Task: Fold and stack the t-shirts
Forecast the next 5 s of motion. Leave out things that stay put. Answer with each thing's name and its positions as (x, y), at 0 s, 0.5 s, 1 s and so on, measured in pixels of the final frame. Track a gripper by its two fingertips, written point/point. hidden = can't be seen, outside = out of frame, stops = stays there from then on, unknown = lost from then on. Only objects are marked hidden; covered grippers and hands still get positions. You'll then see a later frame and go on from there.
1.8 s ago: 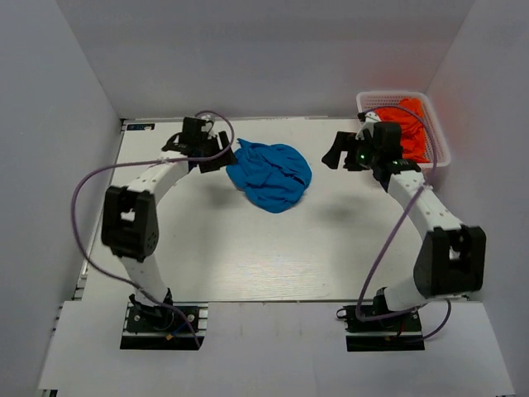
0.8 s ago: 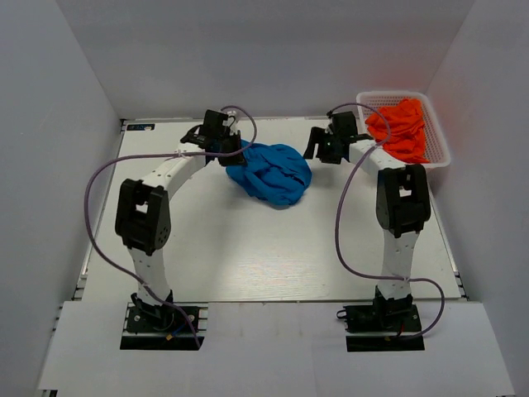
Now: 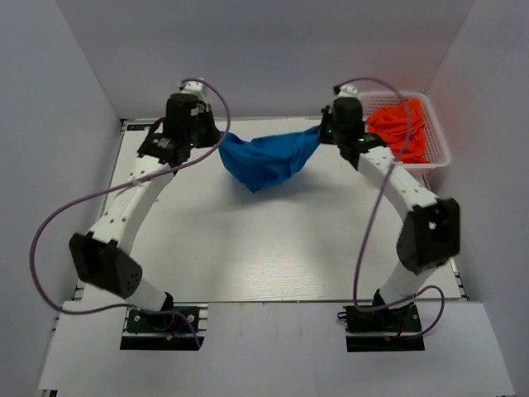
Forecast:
blue t-shirt: (268, 159) (289, 151) (286, 174) (285, 189) (286, 198) (286, 198) (286, 198) (293, 186) (302, 172) (310, 159) (291, 197)
robot's left gripper: (218, 133)/(218, 133) (148, 106)/(148, 106) (127, 117)/(127, 117) (198, 141)/(198, 141) (200, 171)/(203, 170) (179, 172)/(202, 160) (193, 185)/(215, 176) (210, 180)/(210, 180) (172, 102)/(172, 102) (118, 88)/(118, 88) (76, 116)/(76, 116)
robot's right gripper: (319, 131)/(319, 131) (384, 89)/(384, 89) (393, 112)/(393, 112) (322, 126)/(322, 126) (287, 146)/(309, 145) (306, 192)/(330, 193) (303, 250)/(326, 253) (312, 234)/(312, 234) (382, 146)/(382, 146) (500, 89)/(500, 89) (524, 93)/(524, 93)

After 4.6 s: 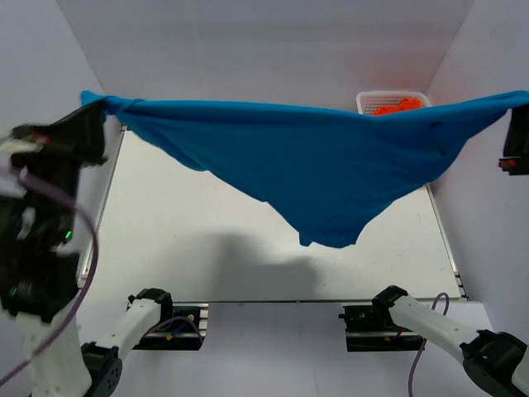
blue t-shirt: (312, 156) (285, 209) (277, 218) (273, 207) (273, 203) (274, 203) (277, 203) (280, 202) (282, 201) (272, 204) (261, 209)
robot's left gripper: (97, 96)/(97, 96) (103, 109)/(103, 109) (188, 148)/(188, 148) (208, 136)/(208, 136) (202, 157)/(223, 147) (188, 222)/(209, 208) (203, 222)/(209, 217) (209, 225)/(209, 225) (235, 185)/(235, 185) (193, 190)/(193, 190) (175, 234)/(194, 227)
robot's right gripper: (522, 88)/(522, 88) (491, 91)/(491, 91) (369, 120)/(369, 120) (344, 116)/(344, 116) (320, 128)/(345, 125) (302, 213)/(325, 211) (294, 269)/(316, 268) (295, 260)/(319, 261) (304, 253)/(329, 254) (307, 255)/(332, 256) (307, 257)/(333, 258)

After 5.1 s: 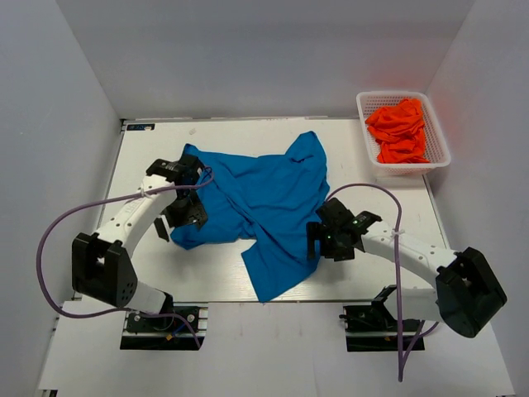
blue t-shirt: (260, 209) (260, 209) (260, 209) (271, 198) (278, 190) (278, 190) (278, 190) (278, 190) (278, 190) (278, 185) (284, 160)
robot's left gripper: (169, 239)/(197, 229) (177, 220)/(199, 213) (187, 217)/(187, 217) (181, 212)/(181, 212) (180, 198)/(200, 187) (172, 234)/(195, 218) (181, 241)/(199, 229) (198, 226)/(198, 226) (199, 230)/(199, 230) (197, 221)/(197, 221) (185, 148)/(185, 148)
robot's right gripper: (308, 258)/(333, 259) (310, 222)/(334, 224) (322, 221)/(322, 221) (358, 209)/(358, 209) (359, 188)/(362, 189) (326, 193)/(351, 194) (310, 228)/(334, 231) (308, 237)/(332, 242) (300, 261)/(318, 263) (312, 256)/(312, 256) (368, 136)/(368, 136)

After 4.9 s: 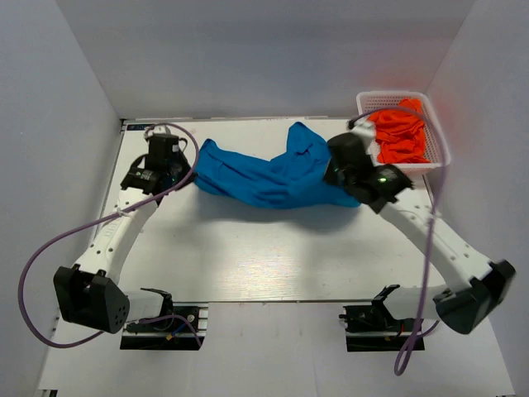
blue t-shirt: (279, 172) (296, 131) (295, 166) (285, 189) (282, 195) (284, 187) (285, 180) stops
robot's left gripper: (194, 176)/(194, 176) (149, 99)/(149, 99) (89, 102)/(89, 102) (85, 109)/(85, 109) (151, 135)/(151, 135) (190, 121)/(190, 121) (204, 118)/(225, 110) (184, 151)/(207, 140) (196, 196)/(213, 190) (205, 186)/(205, 186) (191, 187)/(191, 187)
robot's right gripper: (329, 172)/(329, 172) (455, 85)/(455, 85) (510, 90)/(510, 90) (506, 96)/(506, 96) (420, 112)/(420, 112) (363, 99)/(363, 99) (324, 94)/(348, 93) (303, 132)/(328, 128) (292, 206)/(313, 204) (289, 232)/(309, 231) (292, 236)/(310, 237)

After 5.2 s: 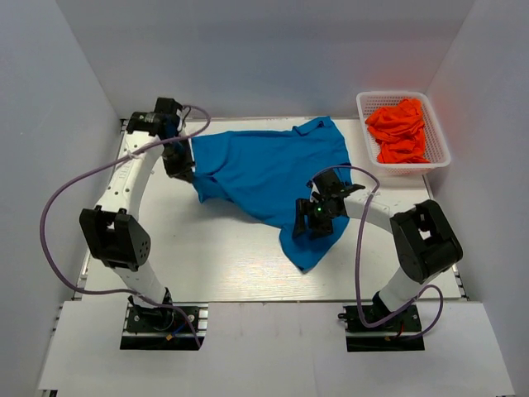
blue t-shirt: (281, 182) (282, 182) (282, 182) (282, 182) (283, 182) (276, 191) (257, 209) (259, 211) (259, 211) (271, 234) (274, 239)
robot's left gripper: (192, 180)/(192, 180) (198, 168)/(221, 160) (185, 186)/(209, 179) (192, 181)/(206, 180) (197, 176)/(197, 176) (173, 188)/(173, 188) (176, 261)/(199, 242) (177, 224)/(198, 207) (181, 210)/(201, 197) (194, 218)/(214, 207) (175, 218)/(197, 203)
robot's right gripper: (294, 237)/(311, 238) (296, 236)/(312, 239) (295, 236)/(312, 239) (296, 236)/(312, 239) (297, 236)/(313, 239) (303, 240)/(318, 244) (309, 242)/(328, 246) (306, 206)/(329, 205) (293, 197)/(315, 196) (317, 242)/(341, 247) (318, 212)/(342, 216)

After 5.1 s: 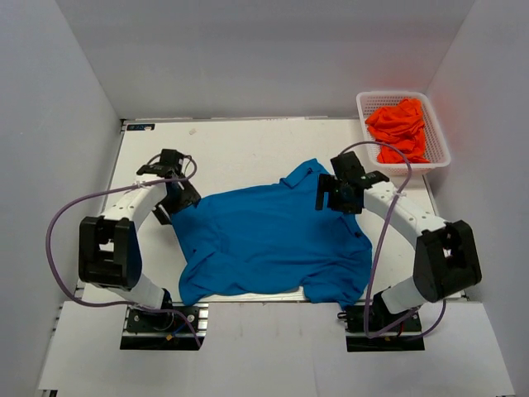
blue t-shirt: (274, 239) (274, 239) (274, 238) (278, 205) (268, 152) (265, 161) (277, 206) (279, 201) (281, 197) stops
robot's left gripper: (172, 223)/(194, 207) (176, 241)/(197, 226) (193, 230)/(193, 230) (194, 161)/(194, 161) (159, 107)/(159, 107) (119, 107)/(119, 107) (174, 149)/(174, 149) (193, 143)/(211, 133) (185, 186)/(207, 172) (203, 230)/(217, 220) (203, 237)/(215, 229)
robot's right gripper: (318, 208)/(343, 211) (333, 219)/(358, 221) (334, 222)/(355, 225) (338, 192)/(338, 192) (372, 129)/(372, 129) (416, 115)/(416, 115) (370, 150)/(370, 150) (340, 141)/(351, 142) (324, 149)/(349, 149) (331, 201)/(355, 206) (335, 210)/(359, 216)

